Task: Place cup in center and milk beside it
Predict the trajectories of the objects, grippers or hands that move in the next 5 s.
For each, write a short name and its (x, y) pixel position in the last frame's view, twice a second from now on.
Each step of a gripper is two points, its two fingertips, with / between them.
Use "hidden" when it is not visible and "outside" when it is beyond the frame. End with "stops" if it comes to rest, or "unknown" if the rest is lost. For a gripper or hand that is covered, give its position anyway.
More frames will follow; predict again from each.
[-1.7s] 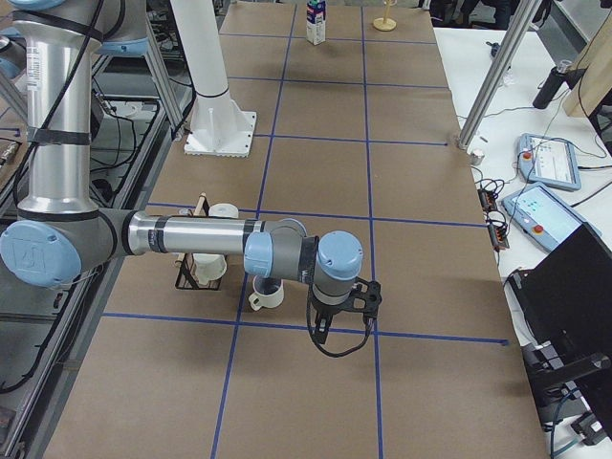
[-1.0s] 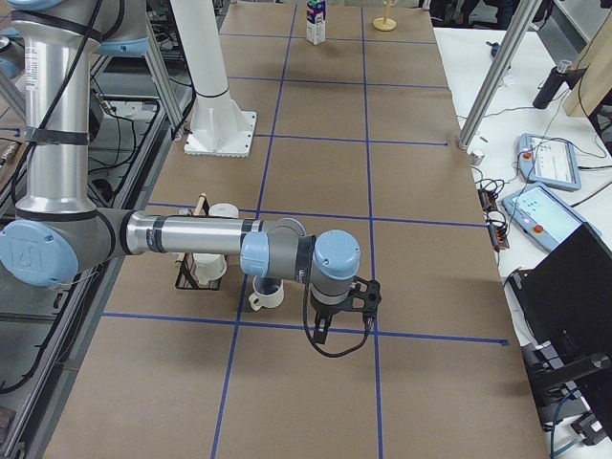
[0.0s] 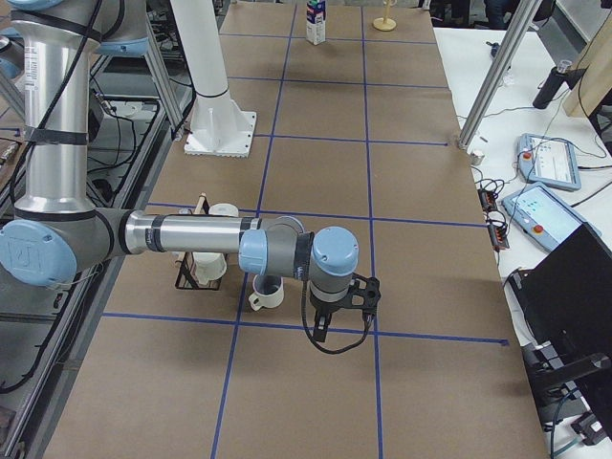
robot's right gripper: (328, 298)/(321, 333) (330, 298)/(323, 332) (328, 291)/(323, 326) (324, 284)/(321, 319) (298, 283)/(300, 317) (277, 282)/(282, 314) (271, 274)/(278, 304) (272, 281)/(279, 311) (273, 286)/(278, 307) (276, 284)/(276, 285) (317, 253)/(318, 254)

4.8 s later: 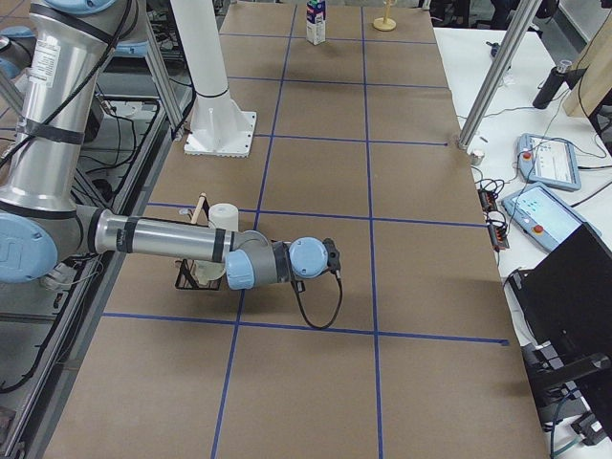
white mug with dark interior: hidden hidden (382, 142) (377, 139) (370, 135) stops
robot's right gripper: (291, 270)/(291, 271) (355, 219)/(356, 221) (387, 153)/(388, 154) (378, 135)/(378, 136) (370, 131)/(370, 131) (369, 134)/(369, 135) (372, 123)/(373, 136) (388, 108)/(388, 125) (394, 113)/(394, 132) (395, 116)/(394, 135) (395, 119)/(394, 138)

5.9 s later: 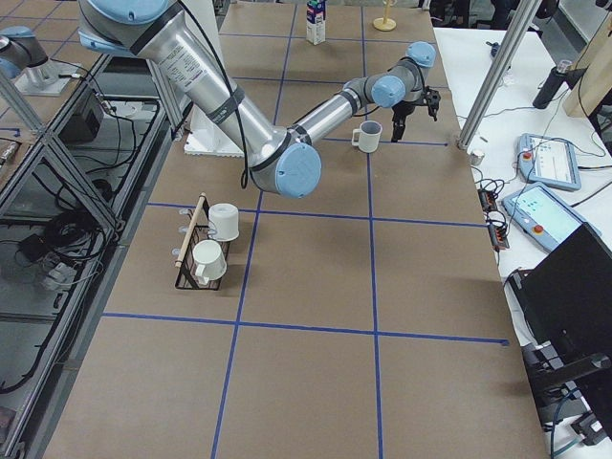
blue and white milk carton: (316, 22) (316, 22) (316, 22) (316, 22) (316, 22) (324, 21) (332, 19) (341, 19) (358, 36) (374, 53) (371, 85)
robot's left gripper: outside/(325, 0) outside/(323, 4) (313, 1)/(321, 8) (312, 3)/(320, 10) (312, 5)/(319, 12) (313, 9)/(317, 12) (319, 6)/(322, 9) (340, 3)/(344, 6) (363, 8)/(366, 12) (374, 38)/(377, 42) (370, 68)/(372, 74)
robot's right gripper: (394, 122)/(394, 141) (394, 123)/(393, 142) (394, 124)/(393, 143) (393, 125)/(392, 144) (393, 125)/(392, 144) (392, 126)/(391, 145) (391, 126)/(390, 145) (387, 129)/(386, 149) (382, 132)/(382, 152) (380, 133)/(380, 154) (379, 135)/(378, 155)

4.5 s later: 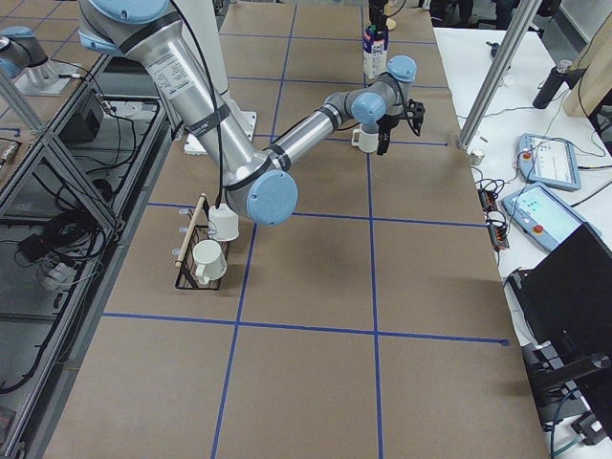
blue and white milk carton: (374, 53) (371, 84) (368, 100) (367, 106) stops
robot's left gripper: (374, 37)/(377, 41) (370, 68)/(373, 73) (366, 87)/(367, 93) (366, 94)/(367, 100) (366, 94)/(367, 100) (363, 93)/(365, 102) (369, 75)/(372, 86) (362, 47)/(363, 56) (361, 28)/(362, 38) (353, 14)/(353, 24) outside/(345, 7)
robot's right gripper: (380, 133)/(380, 154) (379, 135)/(378, 155) (379, 134)/(378, 154) (379, 134)/(378, 154) (378, 134)/(377, 155) (378, 134)/(377, 155) (379, 141)/(378, 161) (384, 158)/(384, 179) (388, 208)/(393, 233) (387, 264)/(392, 293) (379, 285)/(378, 317)

